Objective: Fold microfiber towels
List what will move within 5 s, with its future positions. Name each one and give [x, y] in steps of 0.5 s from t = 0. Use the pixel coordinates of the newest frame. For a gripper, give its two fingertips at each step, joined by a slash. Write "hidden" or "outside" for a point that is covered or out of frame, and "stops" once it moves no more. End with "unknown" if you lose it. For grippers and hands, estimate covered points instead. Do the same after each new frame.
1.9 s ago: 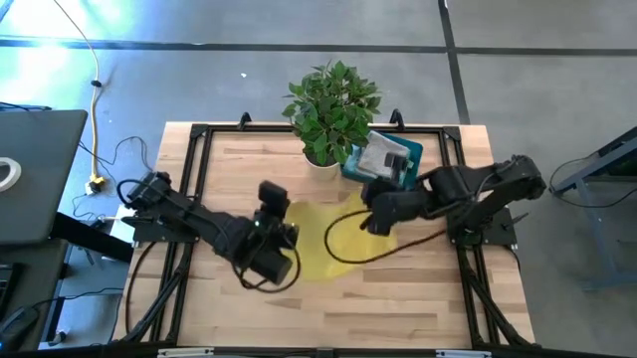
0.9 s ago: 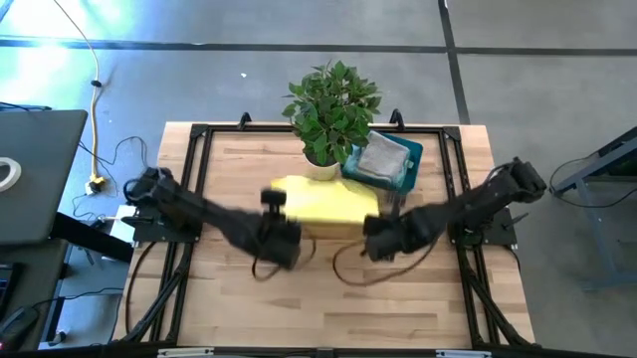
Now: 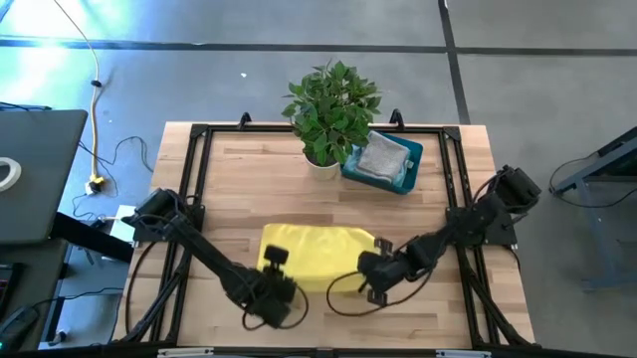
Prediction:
yellow microfiber towel: [318, 259] [321, 249] [319, 247] [318, 246] [326, 243] [337, 240] [344, 240] [344, 241] [374, 248] stops
robot's left gripper: [282, 278]/[282, 278] [286, 238]/[286, 238] [289, 223]/[289, 223] [287, 208]/[286, 215] [273, 241]/[271, 248] [263, 262]/[262, 269] [267, 277]/[266, 285] [262, 285]/[260, 293] stops
robot's right gripper: [363, 278]/[363, 278] [363, 240]/[363, 240] [366, 233]/[367, 232] [368, 239]/[371, 230] [366, 258]/[370, 250] [395, 235]/[397, 226] [355, 249]/[360, 241] [332, 263]/[336, 256] [365, 271]/[368, 262] [342, 299]/[343, 284] [335, 298]/[336, 282]

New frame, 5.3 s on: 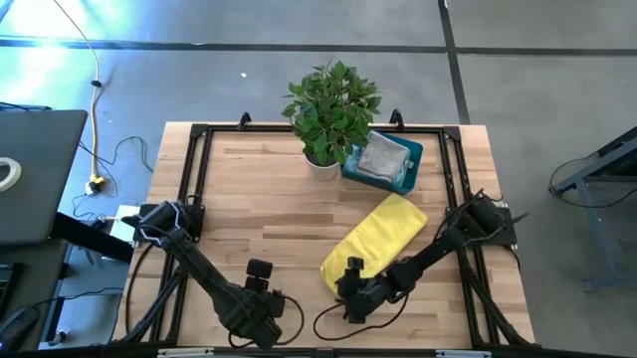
yellow microfiber towel: [374, 246] [373, 245] [364, 254] [364, 255] [373, 245] [374, 243] [375, 241] [375, 241] [375, 241] [374, 240] [371, 224]
robot's right gripper: [340, 300]/[340, 285] [342, 292]/[343, 289] [326, 314]/[326, 313] [350, 252]/[350, 252] [378, 225]/[379, 224] [381, 228]/[387, 218] [355, 272]/[359, 262] [360, 270]/[362, 258] [362, 270]/[364, 260] [363, 265]/[363, 265] [370, 219]/[370, 219]

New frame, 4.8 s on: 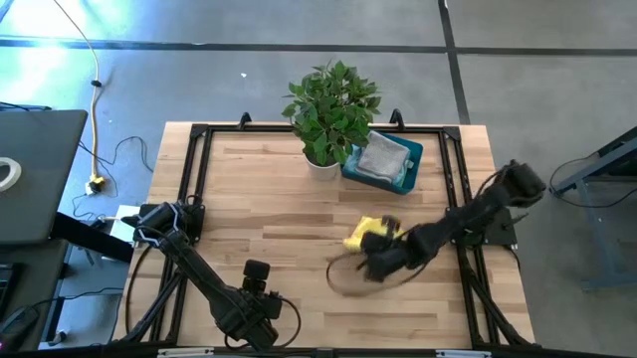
yellow microfiber towel: [374, 237] [366, 205] [375, 175] [378, 159] [378, 159] [375, 162] [373, 162] [376, 158] stops
robot's left gripper: [257, 287]/[255, 295] [258, 285]/[255, 293] [258, 275]/[256, 283] [259, 271]/[257, 278] [260, 269]/[258, 277] [260, 265]/[259, 273] [263, 262]/[261, 269] [263, 261]/[261, 269] [263, 261]/[261, 269] [269, 252]/[267, 260] [246, 212]/[246, 221]
robot's right gripper: [365, 251]/[365, 250] [365, 198]/[365, 198] [376, 159]/[376, 159] [386, 135]/[386, 135] [385, 135]/[385, 134] [366, 158]/[366, 158] [378, 139]/[378, 139] [383, 132]/[383, 132] [387, 124]/[391, 117] [390, 166]/[396, 157] [380, 191]/[385, 182]

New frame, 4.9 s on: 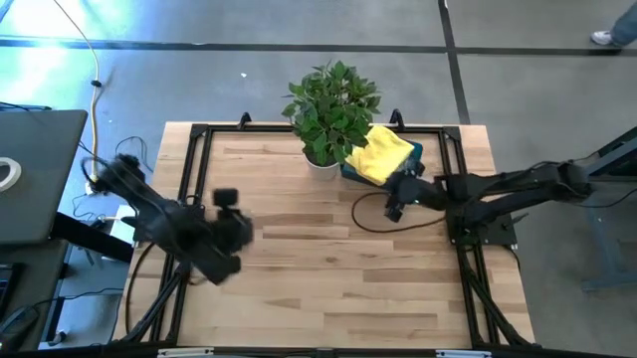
robot's left gripper: [253, 221]/[253, 230] [223, 190]/[225, 199] [229, 200]/[231, 207] [249, 220]/[250, 228] [259, 217]/[260, 224] [263, 200]/[264, 206] [263, 192]/[264, 198] [254, 173]/[258, 178] [255, 174]/[258, 178] [246, 163]/[249, 168] [234, 150]/[237, 154]
robot's right gripper: [381, 188]/[386, 179] [384, 200]/[388, 191] [386, 209]/[388, 199] [386, 209]/[388, 200] [386, 210]/[388, 201] [386, 212]/[389, 203] [387, 212]/[389, 203] [387, 212]/[389, 203] [388, 210]/[390, 201] [396, 191]/[399, 182] [409, 165]/[413, 158]

